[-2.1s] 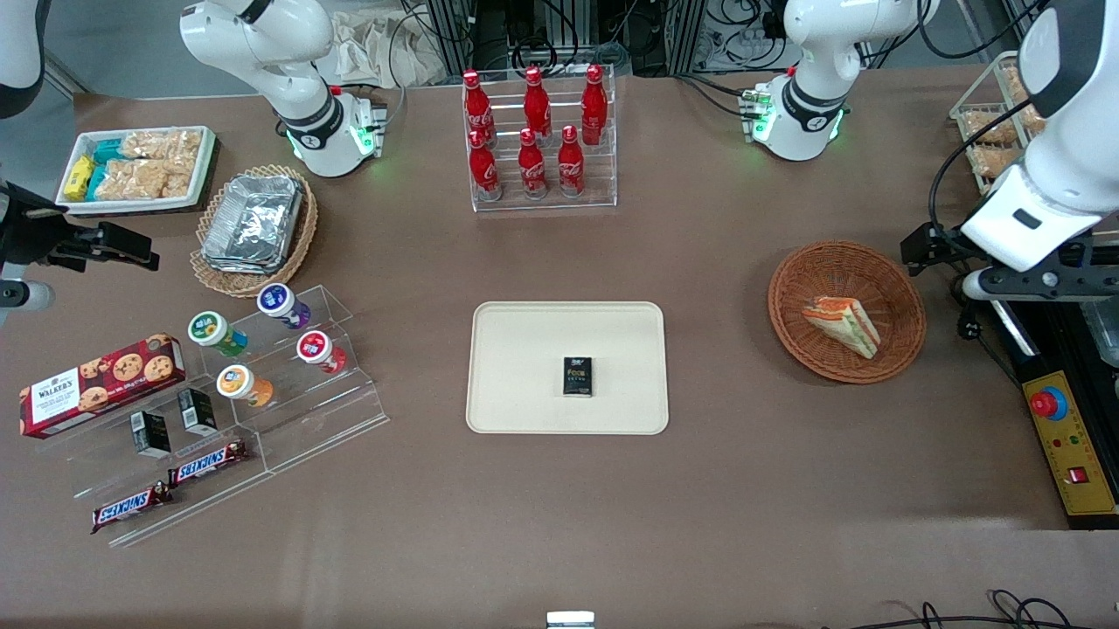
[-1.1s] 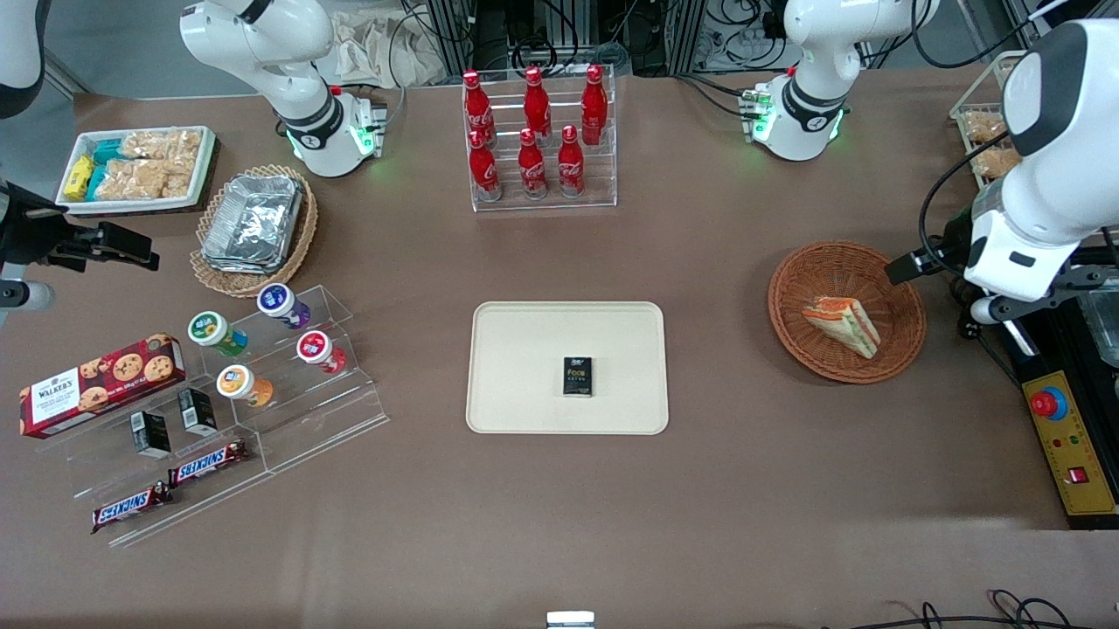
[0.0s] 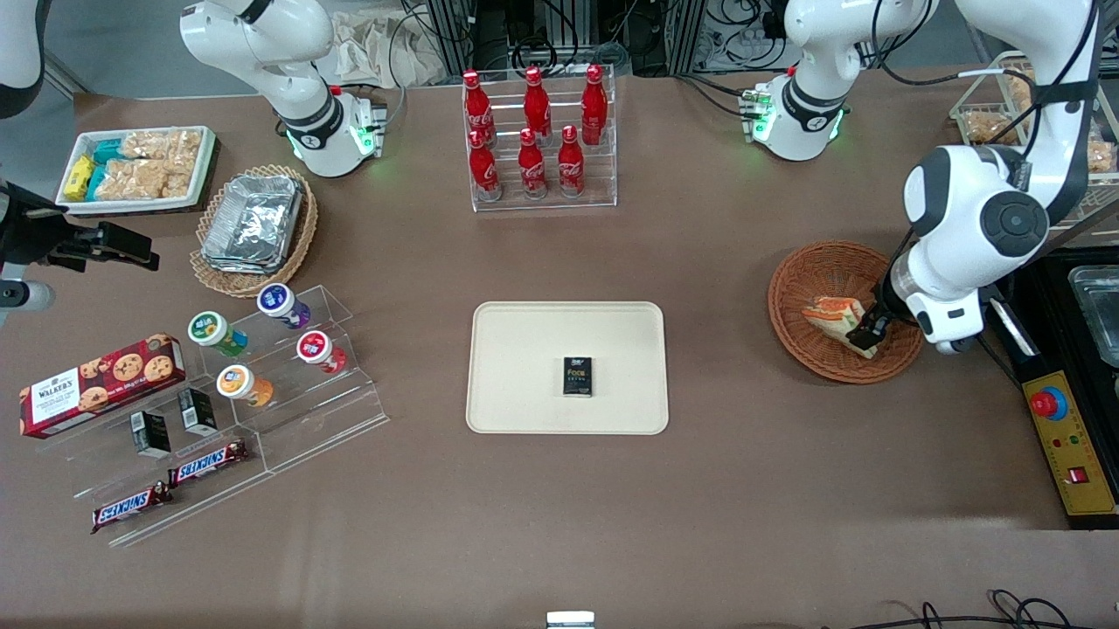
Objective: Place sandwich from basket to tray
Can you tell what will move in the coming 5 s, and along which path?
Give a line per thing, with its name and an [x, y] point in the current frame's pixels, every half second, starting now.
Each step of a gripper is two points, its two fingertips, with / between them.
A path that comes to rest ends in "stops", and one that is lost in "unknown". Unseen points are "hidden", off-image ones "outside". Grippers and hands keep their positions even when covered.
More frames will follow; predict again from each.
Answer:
gripper: [854, 338]/[875, 296] [843, 345]/[863, 304] [837, 338]/[857, 299] [847, 334]/[868, 294] [887, 277]/[938, 249] [893, 247]/[953, 230] [865, 290]/[899, 253] [855, 314]/[876, 273] [847, 328]/[864, 287] [839, 336]/[855, 296] [834, 338]/[848, 305]

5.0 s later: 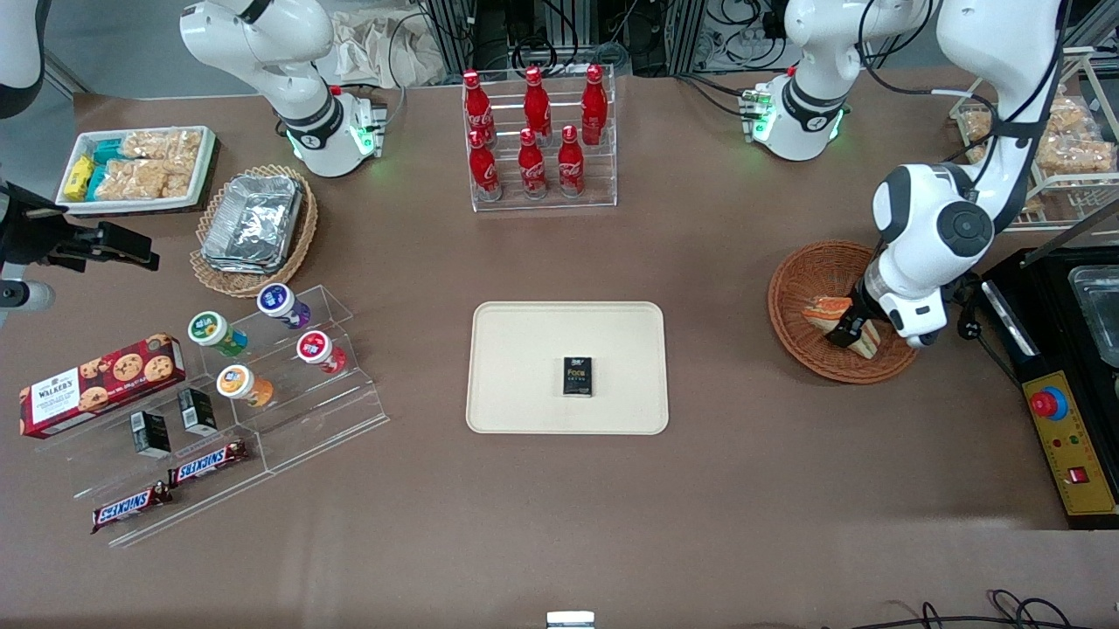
triangular sandwich: [845, 325] [845, 327] [821, 313] [794, 297] [767, 281] [702, 306] [667, 347] [648, 375] [639, 386] stops
gripper: [834, 338]/[849, 304] [834, 331]/[842, 316] [860, 306]/[869, 298] [843, 258]/[857, 251] [757, 243]/[771, 239] [678, 266]/[692, 264] [649, 320]/[661, 319] [635, 356]/[647, 355] [622, 368]/[637, 367] [613, 380]/[660, 376] [690, 370]/[748, 360]

